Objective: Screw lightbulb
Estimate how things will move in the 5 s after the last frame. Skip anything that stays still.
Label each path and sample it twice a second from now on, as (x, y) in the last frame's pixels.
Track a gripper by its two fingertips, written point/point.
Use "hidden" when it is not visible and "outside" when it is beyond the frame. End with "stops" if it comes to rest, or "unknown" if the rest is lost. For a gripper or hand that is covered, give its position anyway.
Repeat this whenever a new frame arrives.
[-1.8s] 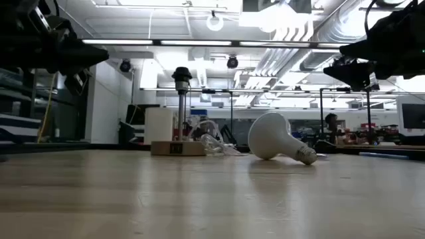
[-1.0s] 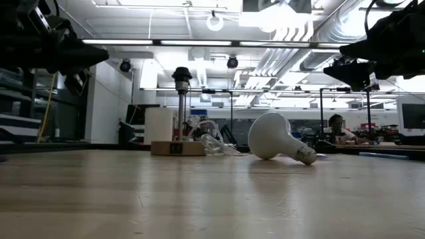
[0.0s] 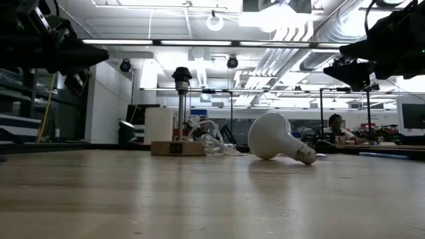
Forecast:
robot's left gripper: (109, 58)/(109, 58) (109, 58)/(109, 58) (109, 58)/(109, 58) (109, 58)/(109, 58) (109, 58)/(109, 58) (109, 58)/(109, 58) (109, 58)/(109, 58) (109, 58)/(109, 58) (109, 57)/(109, 57) (111, 38)/(111, 38) (135, 18)/(131, 3)

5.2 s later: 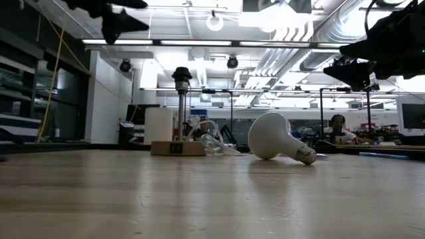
lamp with round wooden base: (179, 119) (179, 119) (179, 119) (179, 119) (177, 105) (165, 81) (158, 65) (184, 43) (188, 41) (197, 31) (202, 21)
robot's left gripper: (150, 30)/(149, 12) (157, 81)/(169, 71) (171, 126)/(183, 123) (179, 136)/(191, 134) (189, 133)/(191, 133) (169, 102)/(170, 101) (168, 79)/(168, 78) (194, 54)/(195, 53) (196, 52)/(197, 50) (206, 38)/(207, 36) (208, 30)/(209, 28)
robot's right gripper: (336, 53)/(323, 72) (336, 53)/(323, 72) (336, 53)/(323, 72) (336, 53)/(323, 72) (336, 53)/(323, 72) (336, 53)/(323, 72) (334, 32)/(322, 55) outside/(325, 5) outside/(304, 31) outside/(258, 11) (233, 1)/(230, 10)

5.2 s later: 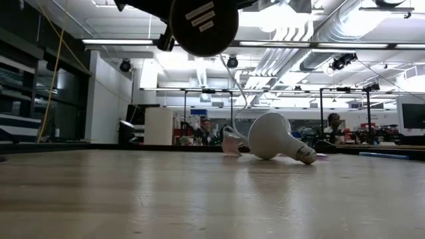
lamp with round wooden base: (204, 18) (204, 17) (214, 21) (226, 24) (224, 19) (219, 14) (215, 10) (212, 5) (212, 5) (191, 26) (186, 36)
white lightbulb: (277, 139) (277, 139) (277, 139) (277, 139) (271, 139) (262, 139) (261, 138) (266, 136) (299, 133) (385, 135) (404, 139)
robot's left gripper: (210, 26)/(211, 23) (210, 26)/(211, 24) (207, 33)/(211, 21) (171, 31)/(177, 16) (173, 11)/(171, 15) (182, 7)/(182, 9) (184, 10)/(183, 4) (190, 14)/(188, 6) (194, 11)/(193, 7) (177, 31)/(175, 29) (160, 42)/(154, 43)
robot's right gripper: (225, 6)/(221, 13) (216, 7)/(215, 9) (226, 9)/(223, 11) (238, 16)/(238, 18) (230, 9)/(232, 14) (227, 8)/(229, 13) (226, 3)/(227, 8) outside/(223, 2) outside/(223, 1) outside/(230, 2) outside/(301, 14)

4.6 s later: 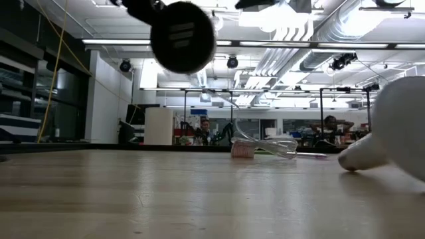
lamp with round wooden base: (186, 32) (186, 38) (187, 43) (188, 48) (190, 46) (192, 42) (199, 41) (202, 39) (205, 37) (203, 36) (201, 34)
white lightbulb: (402, 136) (404, 140) (407, 143) (409, 146) (406, 142) (398, 136) (386, 134) (390, 134) (397, 135) (405, 140) (407, 144)
robot's left gripper: (171, 35)/(167, 33) (159, 44)/(152, 46) (156, 48)/(147, 53) (167, 43)/(159, 48) (168, 38)/(161, 43) (170, 35)/(164, 39) (156, 36)/(152, 35) (163, 30)/(169, 2) (166, 47)/(170, 24) (177, 50)/(185, 27) (177, 54)/(186, 32)
robot's right gripper: outside/(237, 6) outside/(305, 13) (251, 9)/(255, 37) (208, 24)/(213, 49) (194, 27)/(200, 45) (198, 35)/(199, 37) (210, 33)/(210, 35) (217, 32)/(218, 34) (209, 29)/(210, 30) (204, 24)/(205, 26) (203, 22)/(204, 24)

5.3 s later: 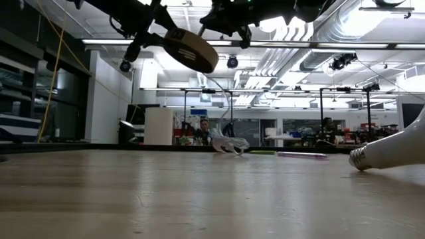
lamp with round wooden base: (200, 34) (193, 39) (172, 53) (163, 70) (165, 67) (164, 68) (162, 71) (160, 75) (158, 78) (157, 79) (153, 83)
robot's left gripper: (179, 47)/(183, 39) (168, 54)/(173, 46) (141, 59)/(148, 53) (131, 69)/(137, 65) (135, 68)/(141, 63) (136, 68)/(141, 64) (136, 66)/(140, 63) (131, 70)/(137, 68) (132, 70)/(137, 67) (130, 72)/(136, 70) (126, 74)/(132, 72)
robot's right gripper: (203, 22)/(204, 23) (201, 12)/(209, 24) (243, 34)/(250, 45) (302, 51)/(306, 64) outside outside (395, 50)/(415, 70) (359, 74)/(371, 85) (374, 82)/(388, 91) (387, 125)/(398, 130) (408, 168)/(414, 165)

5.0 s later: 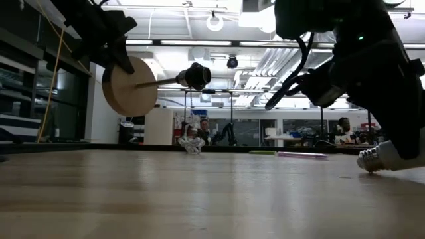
lamp with round wooden base: (153, 83) (147, 88) (155, 76) (155, 46) (160, 29) (164, 38) (165, 57) (166, 74) (169, 79) (173, 75) (181, 69)
white lightbulb: (414, 146) (401, 138) (282, 65) (263, 33) (254, 21) (256, 33) (260, 52) (264, 68) (269, 75) (265, 83) (265, 84)
robot's left gripper: (126, 74)/(132, 72) (116, 80)/(123, 79) (127, 64)/(134, 62) (130, 31)/(135, 29) (134, 19)/(139, 17) (135, 18)/(140, 17) (132, 50)/(138, 48) (139, 65)/(147, 63) (140, 71)/(147, 68) (147, 61)/(155, 61) (155, 52)/(162, 52)
robot's right gripper: (408, 168)/(414, 165) (375, 162)/(376, 159) (253, 62)/(256, 75) (230, 14)/(229, 32) (226, 8)/(225, 27) (225, 16)/(226, 34) (238, 64)/(242, 74) (247, 66)/(249, 68) (252, 81)/(253, 79) (247, 85)/(248, 83) (246, 85)/(247, 84)

